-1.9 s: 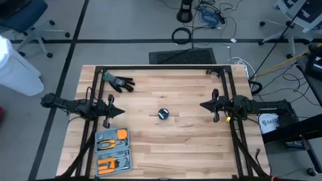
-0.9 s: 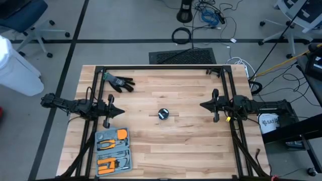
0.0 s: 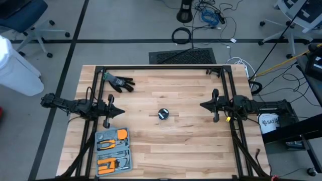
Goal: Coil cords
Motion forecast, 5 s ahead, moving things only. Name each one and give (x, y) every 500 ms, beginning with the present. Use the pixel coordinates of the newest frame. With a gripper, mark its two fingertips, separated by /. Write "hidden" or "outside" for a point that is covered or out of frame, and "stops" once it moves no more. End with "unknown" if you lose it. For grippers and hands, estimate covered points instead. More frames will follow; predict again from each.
robot's left gripper: (125, 112)/(125, 112) (125, 112)/(125, 112) (125, 112)/(125, 112) (125, 112)/(125, 112) (125, 112)/(125, 112) (125, 112)/(125, 112) (125, 112)/(125, 112) (125, 112)/(125, 112) (123, 110)/(123, 110) (121, 108)/(121, 108) (136, 115)/(136, 115)
robot's right gripper: (199, 105)/(199, 105) (199, 105)/(199, 105) (199, 105)/(199, 105) (199, 105)/(199, 105) (199, 105)/(199, 105) (199, 105)/(199, 105) (205, 99)/(205, 99) (194, 104)/(194, 104) (183, 111)/(183, 111) (181, 116)/(181, 116) (183, 119)/(183, 119)

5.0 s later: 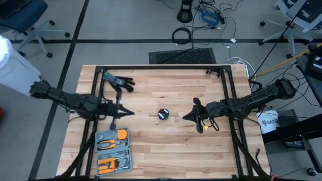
robot's left gripper: (136, 115)/(136, 115) (146, 124)/(146, 124) (151, 127)/(151, 127) (151, 125)/(151, 126) (151, 126)/(151, 126) (151, 126)/(151, 126) (151, 126)/(151, 126) (151, 125)/(151, 126) (152, 125)/(152, 125) (152, 125)/(152, 125) (152, 115)/(152, 116)
robot's right gripper: (183, 119)/(183, 119) (180, 123)/(180, 120) (174, 123)/(173, 117) (169, 119)/(169, 114) (168, 117)/(167, 112) (168, 116)/(167, 111) (168, 115)/(167, 111) (168, 115)/(167, 112) stops

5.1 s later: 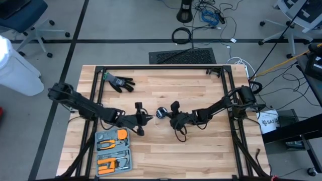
robot's left gripper: (153, 116)/(153, 117) (157, 115)/(157, 118) (157, 114)/(157, 116) (156, 113)/(156, 116) (158, 113)/(158, 115) (158, 113)/(157, 116) (158, 113)/(158, 115) (160, 113)/(160, 114) (160, 115)/(160, 115) (160, 112)/(160, 112) (155, 104)/(155, 104)
robot's right gripper: (167, 115)/(167, 115) (167, 117)/(167, 117) (167, 117)/(167, 117) (167, 116)/(167, 116) (167, 116)/(167, 116) (167, 116)/(167, 116) (167, 115)/(167, 115) (168, 115)/(168, 115) (171, 115)/(171, 114) (176, 113)/(177, 108) (168, 123)/(169, 118)

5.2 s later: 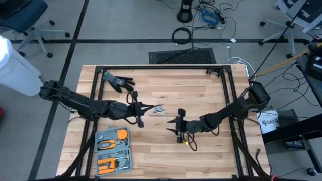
black spool of white cord: (158, 108) (158, 111) (158, 111) (157, 111) (157, 108) (157, 107) (157, 109) (155, 112) (153, 114) stops
robot's left gripper: (154, 106)/(154, 106) (153, 108)/(153, 108) (153, 108)/(153, 108) (153, 108)/(153, 108) (152, 106)/(152, 106) (153, 104)/(153, 104) (153, 106)/(153, 106) (149, 110)/(149, 110) stops
robot's right gripper: (166, 128)/(167, 122) (168, 127)/(168, 120) (165, 123)/(166, 116) (165, 119)/(165, 118) (162, 120)/(162, 120) (156, 126)/(156, 126) (160, 123)/(160, 123) (168, 120)/(168, 120) (172, 123)/(172, 120) (167, 125)/(168, 119) (156, 126)/(156, 120)

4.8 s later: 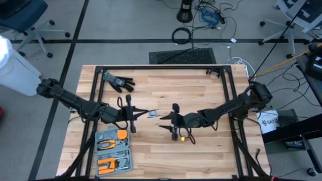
black spool of white cord: (153, 114) (153, 114) (153, 114) (153, 114) (152, 115) (152, 114) (151, 107) (152, 108) (153, 111) stops
robot's right gripper: (159, 126)/(159, 120) (155, 127)/(155, 122) (157, 124)/(158, 118) (156, 122)/(156, 120) (156, 121)/(156, 121) (164, 116)/(164, 116) (161, 124)/(161, 124) (162, 121)/(162, 121) (168, 119)/(168, 119) (176, 118)/(176, 117) (170, 124)/(171, 118)

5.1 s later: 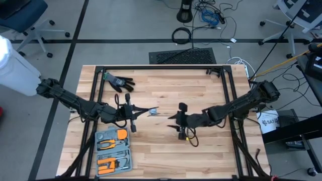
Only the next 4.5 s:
robot's right gripper: (167, 125)/(167, 119) (159, 121)/(160, 115) (157, 117)/(158, 115) (159, 118)/(161, 113) (158, 117)/(159, 114) (164, 116)/(164, 115) (163, 118)/(163, 118) (159, 120)/(159, 120) (152, 127)/(152, 127) (159, 125)/(159, 125)

